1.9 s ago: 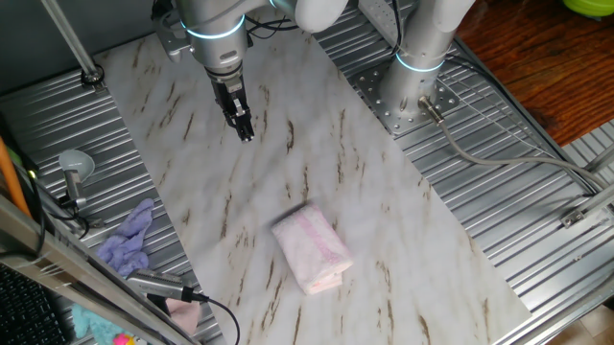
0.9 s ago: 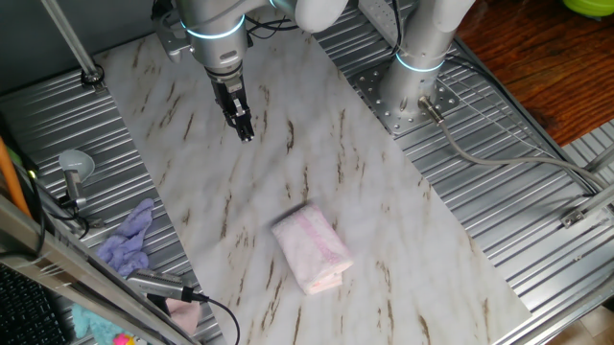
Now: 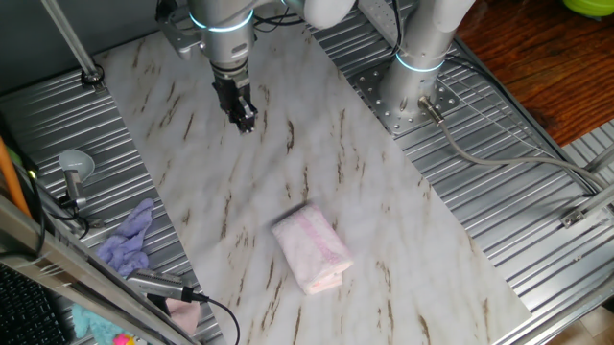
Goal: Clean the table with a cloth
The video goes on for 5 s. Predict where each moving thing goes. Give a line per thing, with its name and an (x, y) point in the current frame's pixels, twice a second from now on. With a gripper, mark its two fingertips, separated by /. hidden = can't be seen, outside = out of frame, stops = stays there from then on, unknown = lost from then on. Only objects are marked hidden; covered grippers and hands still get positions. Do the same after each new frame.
gripper: (244, 134)/(232, 120) (243, 128)/(241, 126) (245, 126)/(245, 126) (245, 127)/(245, 127) (245, 127)/(245, 127) (245, 126)/(245, 126) (249, 155)/(249, 155) (255, 183)/(255, 183) (257, 182)/(257, 182) (286, 215)/(274, 208) (290, 218)/(275, 208)

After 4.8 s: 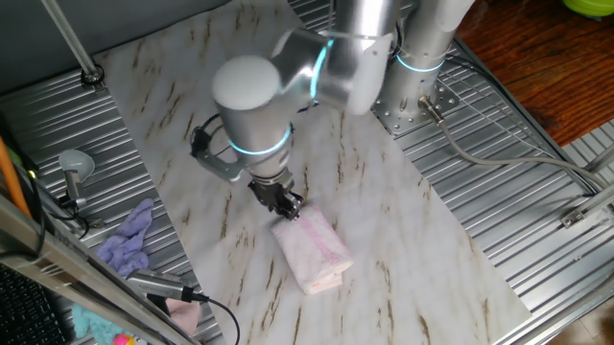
gripper: (289, 218)/(275, 209) (292, 222)/(273, 208) (303, 240)/(279, 220) (306, 219)/(281, 199) (303, 224)/(282, 201) (302, 227)/(283, 202) (308, 243)/(288, 218) (313, 243)/(293, 219) (311, 239)/(293, 221) (301, 228)/(295, 223) (295, 221)/(292, 219)

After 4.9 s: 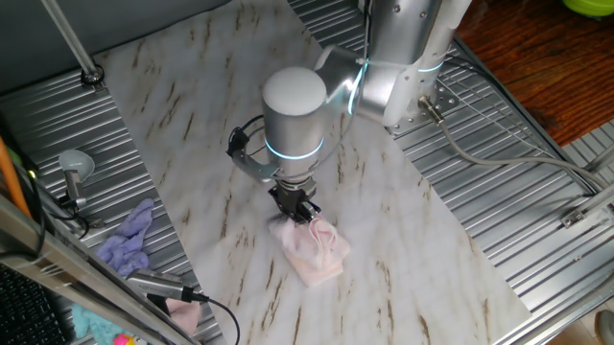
pink cloth: (311, 246) (307, 238) (303, 229) (302, 227) (300, 221) (296, 207) (292, 193) (292, 193) (292, 193) (284, 188) (272, 187)
gripper: (297, 223)/(294, 221) (288, 209)/(285, 208) (285, 205)/(282, 203) (286, 204)/(283, 203) (285, 204)/(282, 202) (280, 186)/(277, 185) (274, 173)/(271, 172) (272, 173)/(270, 172) (273, 173)/(270, 171) (265, 171)/(262, 170) (251, 170)/(248, 169)

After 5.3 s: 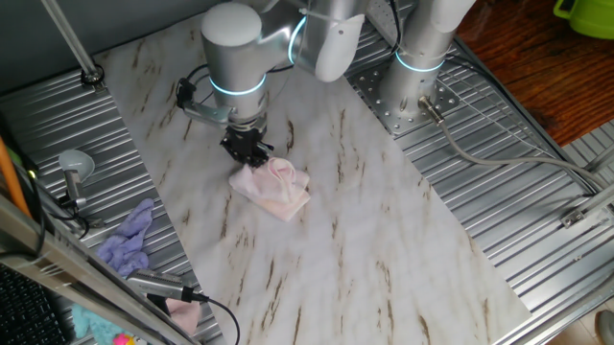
pink cloth: (272, 187) (272, 188) (271, 185) (265, 175) (262, 166) (261, 166) (261, 167) (258, 161) (256, 152) (253, 145) (253, 146)
green watering can: (594, 11) (596, 17) (597, 20) (595, 21) (595, 22) (592, 27) (588, 36) stops
gripper: (251, 171)/(248, 169) (251, 170)/(248, 169) (250, 169)/(247, 168) (244, 159)/(241, 158) (241, 149)/(238, 149) (241, 150)/(238, 149) (241, 151)/(238, 149) (241, 150)/(238, 149) (234, 132)/(231, 131) stops

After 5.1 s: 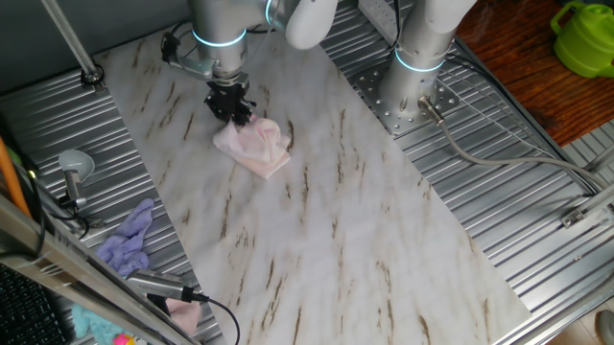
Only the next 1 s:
gripper: (236, 131)/(231, 129) (246, 131)/(224, 125) (256, 127)/(220, 117)

